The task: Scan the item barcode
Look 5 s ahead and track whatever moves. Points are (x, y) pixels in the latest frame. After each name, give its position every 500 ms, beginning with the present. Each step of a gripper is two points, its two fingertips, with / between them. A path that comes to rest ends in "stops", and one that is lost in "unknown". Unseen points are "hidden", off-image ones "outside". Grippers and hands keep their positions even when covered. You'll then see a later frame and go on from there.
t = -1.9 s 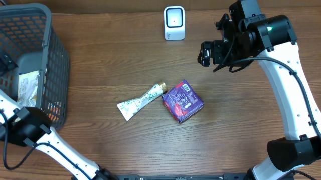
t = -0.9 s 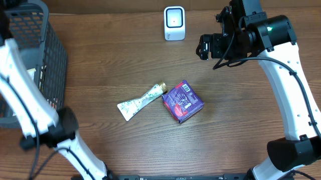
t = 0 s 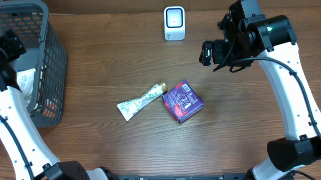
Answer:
pale yellow pouch: (25, 90) (25, 90) (25, 90) hidden hidden (26, 86) (1, 49) (116, 89) (125, 90) (129, 91) (129, 91)
robot's left gripper: outside/(6, 39) outside/(15, 73) (5, 95)/(31, 84) (19, 96)/(44, 88) (34, 97)/(42, 95) (34, 94)/(34, 94) outside (81, 29)/(81, 29) (140, 44)/(140, 44) (52, 1)/(87, 1) outside
robot's right gripper: (201, 61)/(227, 61) (198, 66)/(223, 67) (197, 67)/(221, 68) (196, 64)/(220, 64) (195, 64)/(219, 65) (195, 65)/(219, 65) (197, 68)/(221, 69) (196, 71)/(221, 72) stops

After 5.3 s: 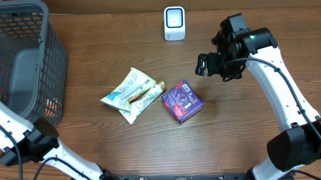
small orange packet: (51, 107) (51, 107) (51, 107) (51, 107) (51, 105) (50, 101) (48, 98) (48, 98) (49, 100) (49, 100) (45, 95)
robot's left gripper: outside (27, 99)/(31, 76) (41, 107)/(44, 86) (46, 108)/(49, 88) (51, 105)/(53, 96) (46, 101)/(48, 91) (35, 99)/(40, 79) (27, 97)/(40, 77) (44, 107)/(58, 88) (48, 102)/(57, 90) (48, 103)/(56, 92)

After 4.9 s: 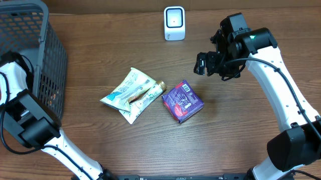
small orange packet: (49, 100) (28, 76) (27, 60) (51, 41) (130, 58) (182, 89) (213, 116) (217, 123) stops
robot's left gripper: (49, 103)/(57, 91) (22, 82)/(31, 69) (22, 62)/(30, 48) (44, 42)/(55, 28) (132, 49)/(147, 47) (180, 79)/(194, 82) (200, 85)/(217, 103) (179, 48)/(197, 67) (117, 39)/(145, 40) (113, 42)/(142, 42) (113, 43)/(141, 43)
robot's right gripper: (195, 71)/(219, 73) (195, 71)/(218, 73) (195, 72)/(219, 74) (195, 72)/(219, 74) (202, 78)/(227, 80) (247, 55)/(271, 65) (254, 53)/(279, 65) (252, 59)/(274, 71) (238, 86)/(260, 104) (218, 104)/(228, 128) (215, 107)/(222, 130)

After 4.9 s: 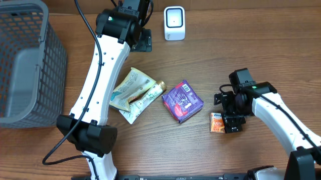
small orange packet: (217, 123) (217, 123) (218, 125) (213, 110) (209, 96) (210, 84) (194, 76) (176, 57) stops
robot's left gripper: (113, 43)/(141, 43) (113, 43)/(141, 44) (113, 44)/(141, 44) (113, 44)/(141, 44) (113, 44)/(141, 44) (107, 39)/(136, 39) (106, 33)/(134, 32) (85, 30)/(113, 25) (83, 40)/(110, 32) stops
robot's right gripper: (215, 106)/(222, 129) (214, 107)/(220, 131) (215, 116)/(218, 137) (211, 114)/(215, 127) (206, 104)/(218, 111) (206, 90)/(219, 91) (200, 79)/(209, 77) (194, 79)/(217, 71) (183, 59)/(204, 52) (176, 43)/(195, 52) (175, 43)/(191, 57)

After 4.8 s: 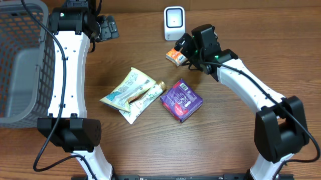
purple package: (182, 100) (182, 100) (182, 100) (182, 100) (182, 100) (182, 100) (182, 100) (182, 100) (181, 100) (176, 100) (175, 100)
robot's left gripper: (84, 38)/(111, 31) (84, 38)/(111, 31) (84, 37)/(111, 30) (84, 37)/(111, 30) (84, 37)/(111, 30) (86, 36)/(113, 31) (91, 39)/(118, 33) (93, 44)/(119, 39) (93, 46)/(119, 42) stops
robot's right gripper: (178, 43)/(194, 57) (167, 49)/(184, 60) (170, 53)/(186, 61) (177, 61)/(181, 62) (177, 63)/(184, 63) (173, 71)/(195, 72) (182, 86)/(207, 88) (200, 91)/(217, 101) (195, 98)/(206, 107) (187, 99)/(194, 105) (189, 101)/(189, 101)

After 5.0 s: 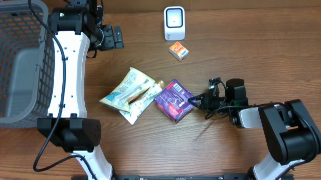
purple package: (175, 100) (172, 96) (175, 88) (181, 86) (190, 57) (200, 24) (201, 5) (191, 3) (189, 7) (189, 8) (220, 6)
robot's right gripper: (189, 101)/(189, 101) (186, 97)/(186, 97) (193, 91)/(193, 91) (200, 87)/(200, 87) (207, 72)/(207, 72) (213, 24)/(213, 24) (204, 6)/(204, 6) (192, 13)/(192, 13) (188, 20)/(188, 20) (185, 23)/(185, 23) (204, 2)/(204, 2)

